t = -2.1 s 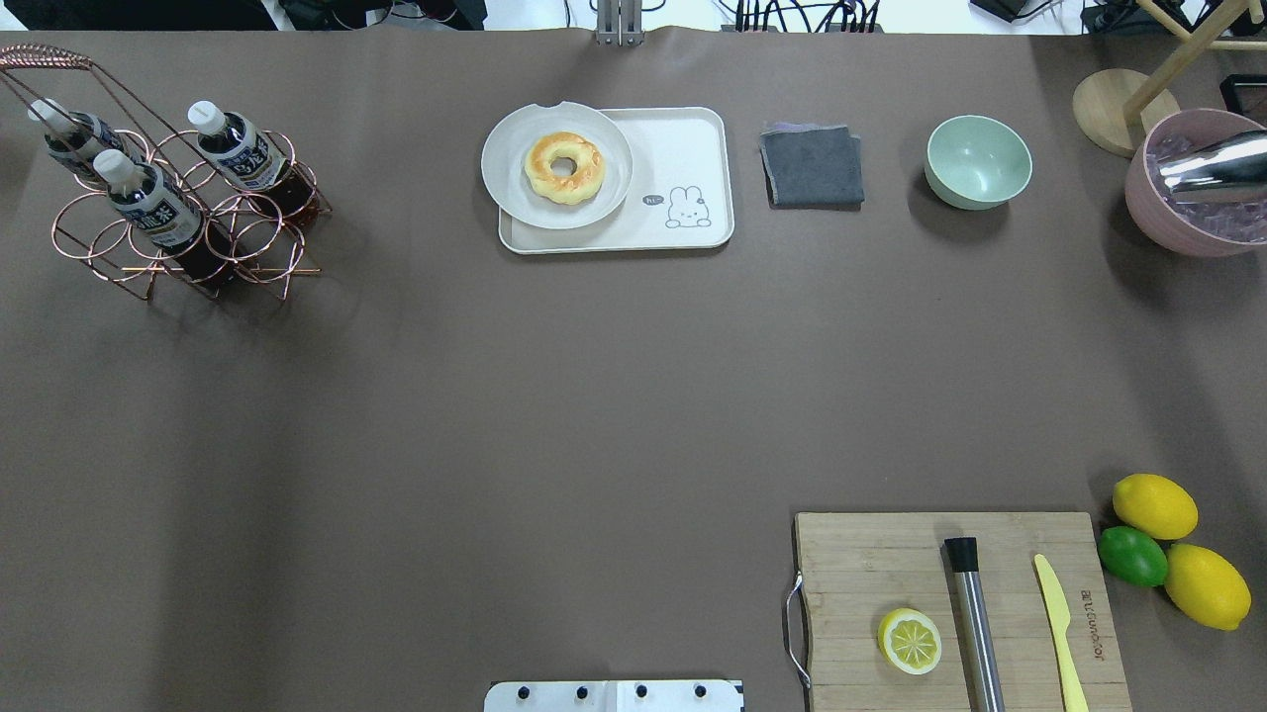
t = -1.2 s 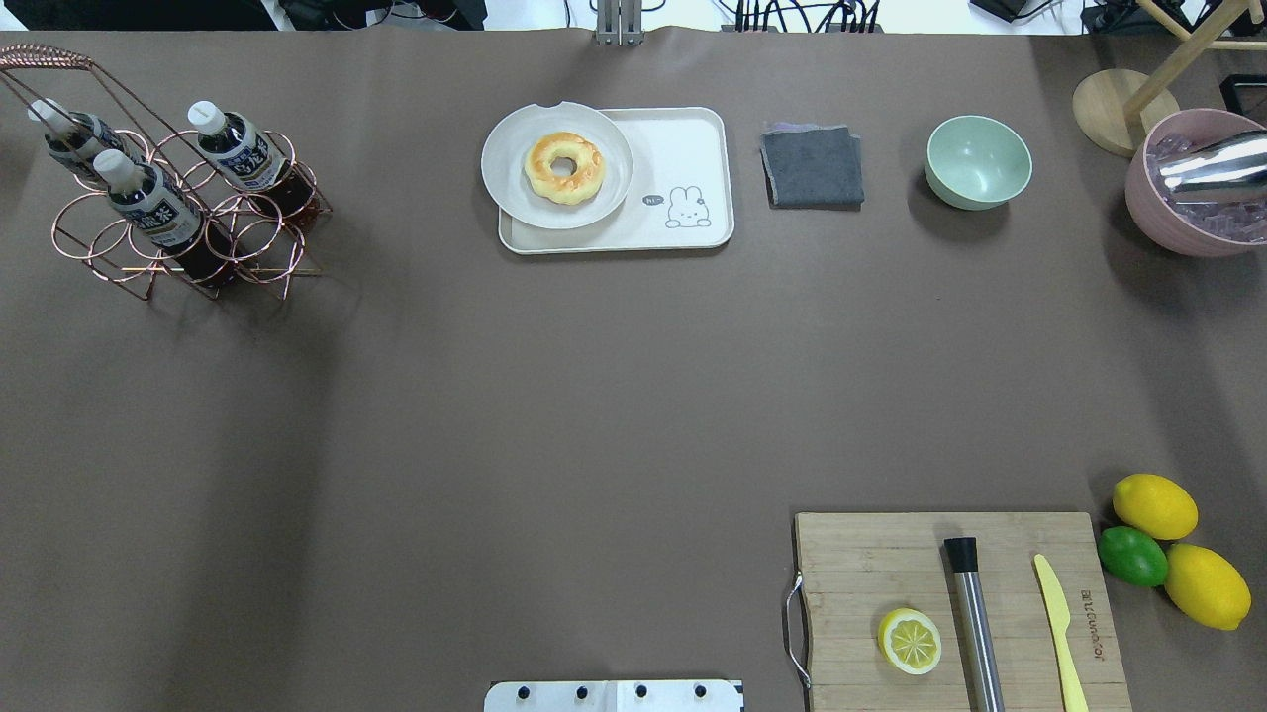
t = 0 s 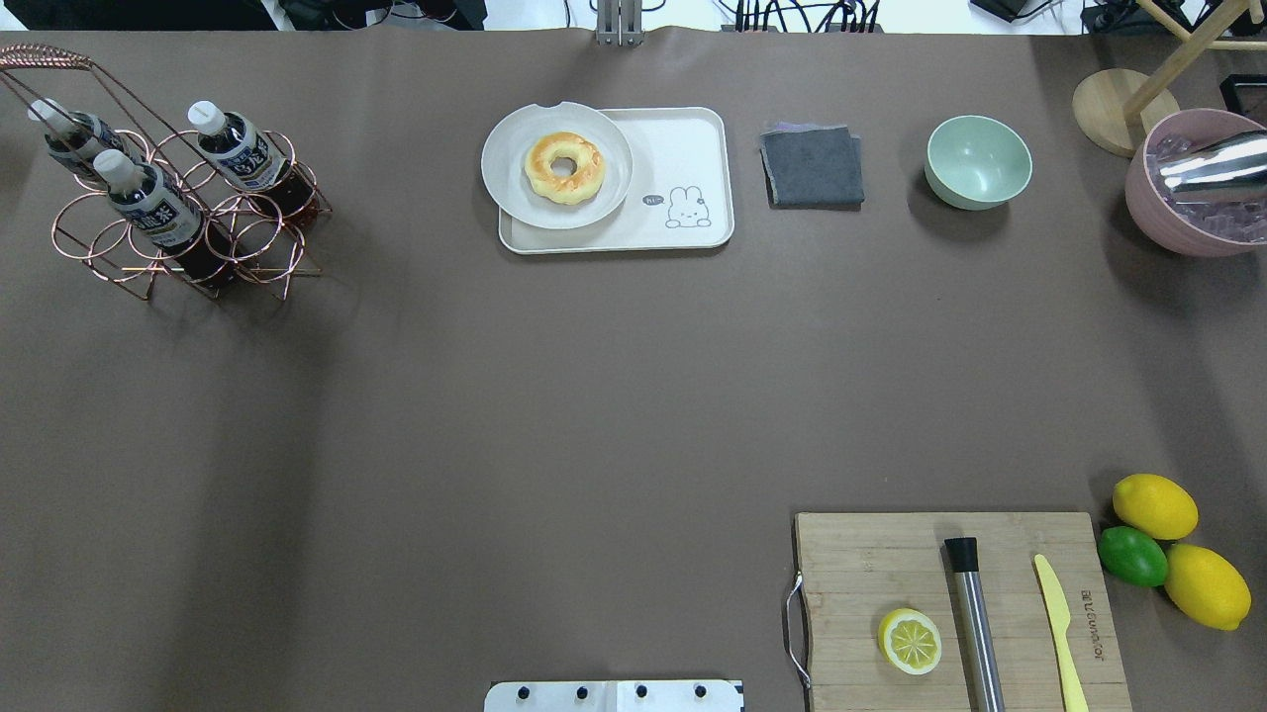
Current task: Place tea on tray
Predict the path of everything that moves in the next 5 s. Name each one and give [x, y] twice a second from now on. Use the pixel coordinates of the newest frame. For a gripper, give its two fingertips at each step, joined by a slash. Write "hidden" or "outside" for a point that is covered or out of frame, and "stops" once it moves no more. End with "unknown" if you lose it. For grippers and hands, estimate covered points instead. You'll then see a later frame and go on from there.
robot's left gripper: outside outside outside outside outside outside outside outside outside [31, 195]/[104, 205] [70, 174]/[137, 185]

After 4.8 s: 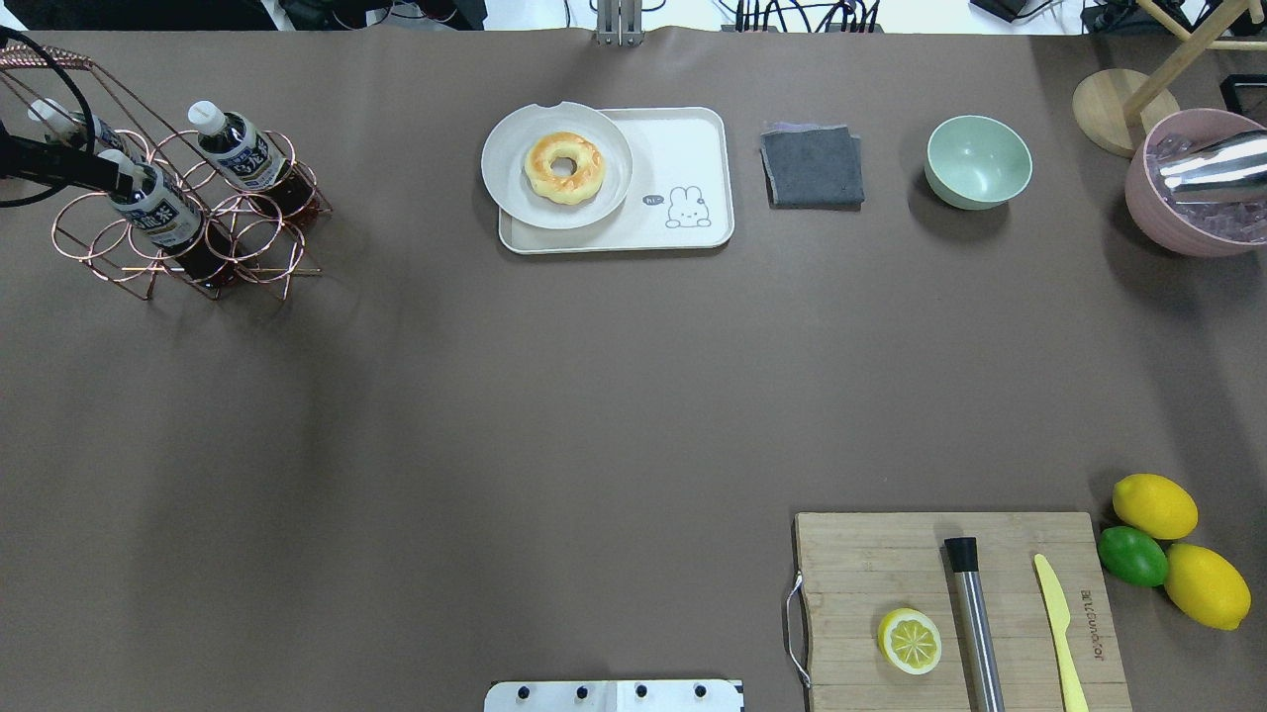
tea bottle with white cap: [170, 222] [170, 222] [170, 222] [168, 220] [123, 191] [116, 171] [230, 192] [446, 269] [556, 326] [604, 349] [602, 346]
robot's left gripper: [64, 177]/[132, 188] [83, 169]/[148, 180] [105, 168]/[147, 173] [120, 170]/[148, 173] [90, 142]/[120, 147] outside/[34, 83] [152, 108]/[191, 109] [408, 193]/[446, 191] [566, 293]/[600, 292] [592, 305]/[624, 303] [586, 305]/[628, 303]

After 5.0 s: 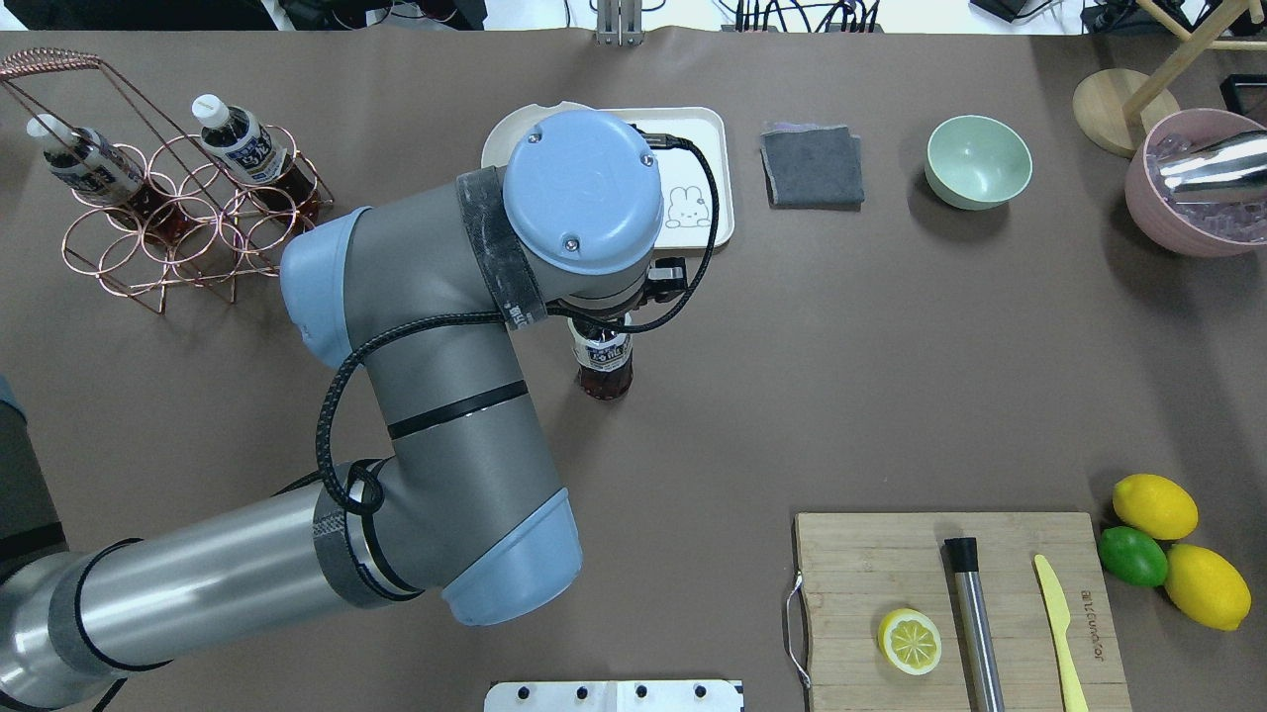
tea bottle with white cap: [602, 346] [602, 346] [602, 346] [602, 346] [602, 346] [602, 346] [594, 343] [603, 302] [668, 167] [697, 129] [701, 129]
robot's left gripper: [588, 306]/[626, 303] [502, 275]/[596, 272] [319, 240]/[414, 252] [157, 203]/[251, 231] [73, 227]/[156, 257] [61, 237]/[142, 267] [64, 235]/[144, 265] [62, 236]/[143, 265] [42, 239]/[125, 268] stops
robot's right gripper: outside outside [991, 245]/[1071, 250] [720, 292]/[816, 304] [568, 322]/[668, 331] [545, 312]/[630, 318] [556, 311]/[607, 313] [575, 269]/[609, 270] [647, 121]/[679, 120] [675, 80]/[704, 78] [677, 82]/[705, 80]

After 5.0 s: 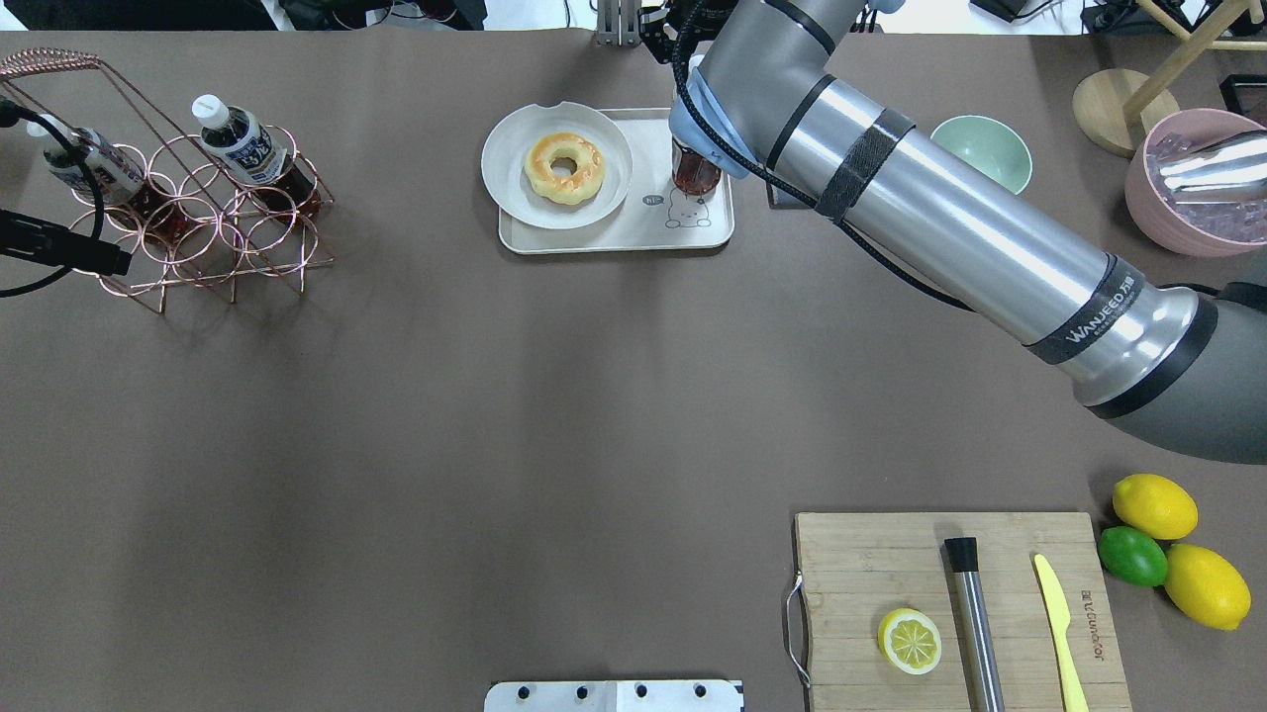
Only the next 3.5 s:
robot's left gripper: [43, 239]/[127, 263] [43, 239]/[127, 263] outside/[73, 285] outside outside outside outside outside
robot's right gripper: [677, 82]/[705, 80] [662, 76]/[717, 73] [731, 76]/[814, 78] [985, 144]/[1072, 140] [1241, 232]/outside outside outside outside

